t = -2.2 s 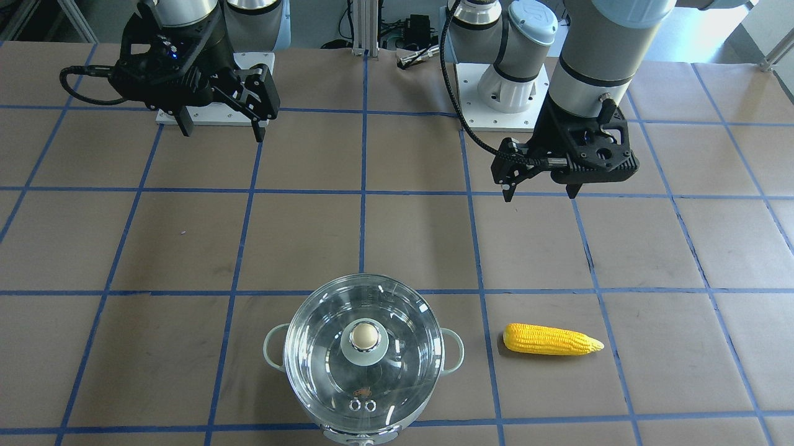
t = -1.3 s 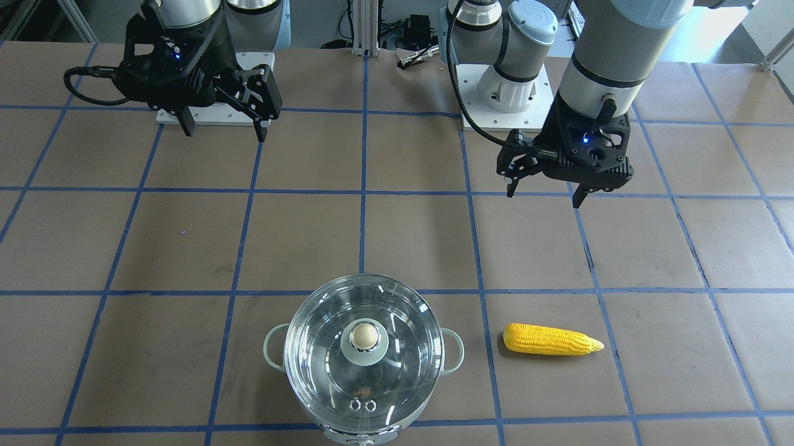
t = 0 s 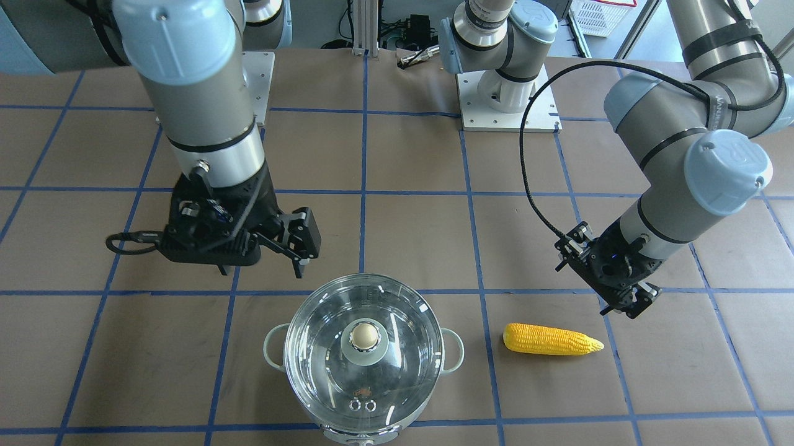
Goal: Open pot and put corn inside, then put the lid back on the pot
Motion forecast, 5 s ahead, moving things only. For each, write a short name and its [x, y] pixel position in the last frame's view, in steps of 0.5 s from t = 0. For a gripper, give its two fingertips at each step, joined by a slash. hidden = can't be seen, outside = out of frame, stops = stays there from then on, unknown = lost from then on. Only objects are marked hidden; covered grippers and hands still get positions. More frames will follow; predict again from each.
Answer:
glass pot lid: [363, 352] [363, 352] [363, 352] [363, 352] [363, 352] [363, 352] [363, 351] [362, 349] [349, 336] [304, 293] [259, 234]
yellow corn cob: [552, 339] [552, 339] [552, 339] [552, 339] [552, 339] [552, 339] [568, 335] [590, 329] [604, 321] [595, 310] [526, 310]
robot's left gripper: [601, 311]/[560, 272] [569, 336]/[538, 293] [560, 350]/[537, 305] [560, 360]/[541, 314] [561, 361]/[544, 315] [559, 361]/[542, 316] [564, 355]/[554, 329] [588, 349]/[579, 328] [623, 324]/[614, 308] [597, 311]/[587, 295] [500, 315]/[491, 300]
robot's right gripper: [301, 280]/[234, 276] [375, 328]/[315, 325] [390, 343]/[333, 342] [383, 348]/[342, 349] [379, 348]/[347, 349] [379, 348]/[347, 349] [382, 349]/[344, 349] [379, 350]/[347, 350] [376, 336]/[342, 338] [298, 261]/[260, 262] [224, 164]/[187, 164]

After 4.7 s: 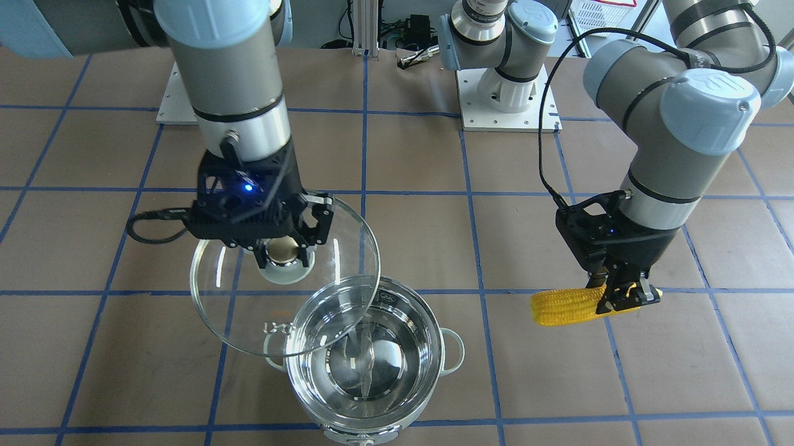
glass pot lid: [285, 275] [241, 204] [209, 155] [208, 156] [207, 157] [206, 157] [206, 157] [206, 157] [220, 197] [282, 258] [358, 325]
yellow corn cob: [592, 305] [478, 314] [395, 325] [382, 337] [368, 348] [360, 354] [360, 350] stops
robot's left gripper: [558, 312]/[548, 296] [464, 318]/[457, 304] [387, 334]/[385, 319] [361, 334]/[361, 319] [363, 338]/[360, 315] [374, 334]/[360, 294] [415, 290]/[381, 247] [529, 258]/[472, 228] [587, 213]/[525, 205] [596, 193]/[535, 192] [588, 182]/[529, 182]
robot's right gripper: [251, 214]/[212, 214] [224, 152]/[186, 152] [225, 147]/[188, 148] [225, 148]/[187, 150] [226, 148]/[188, 150] [223, 148]/[185, 150] [223, 148]/[185, 150] [225, 148]/[186, 151] [241, 201]/[203, 201] [334, 315]/[297, 316] [379, 331]/[345, 332]

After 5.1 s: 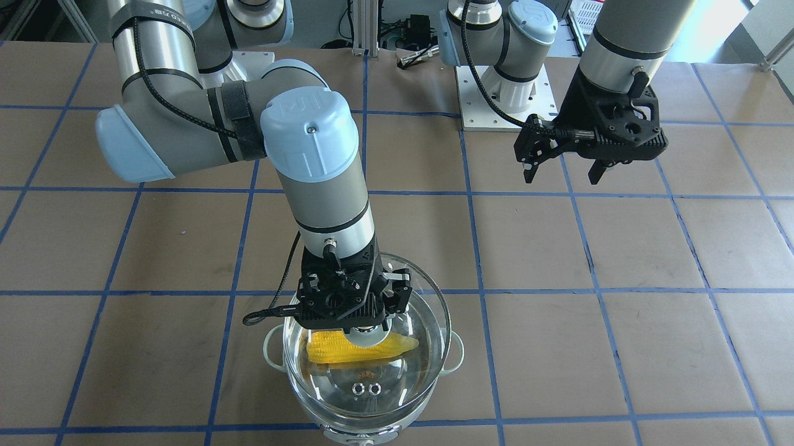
glass pot lid: [368, 334] [367, 337] [366, 339] [365, 342] [365, 347] [365, 352] [365, 354] [365, 354] [363, 353] stops
robot's left gripper: [588, 181]/[528, 181] [583, 176]/[524, 175] [577, 168]/[519, 167] [575, 169]/[517, 167] [574, 171]/[517, 169] stops
robot's right gripper: [382, 330]/[348, 332] [386, 333]/[353, 335] [382, 335]/[350, 338] [379, 337]/[347, 340] [380, 342]/[348, 345] [381, 347]/[349, 350] [382, 350]/[350, 353] [381, 350]/[349, 353] [379, 349]/[346, 353] stops

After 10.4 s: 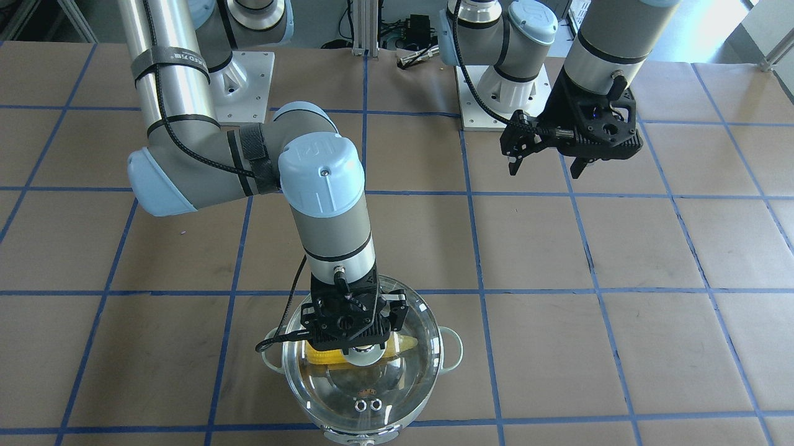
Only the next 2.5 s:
robot's right gripper: [378, 349]/[346, 353] [378, 349]/[346, 353] [388, 341]/[334, 348] [367, 303]/[304, 310] [253, 222]/[186, 220] [236, 159]/[170, 153]

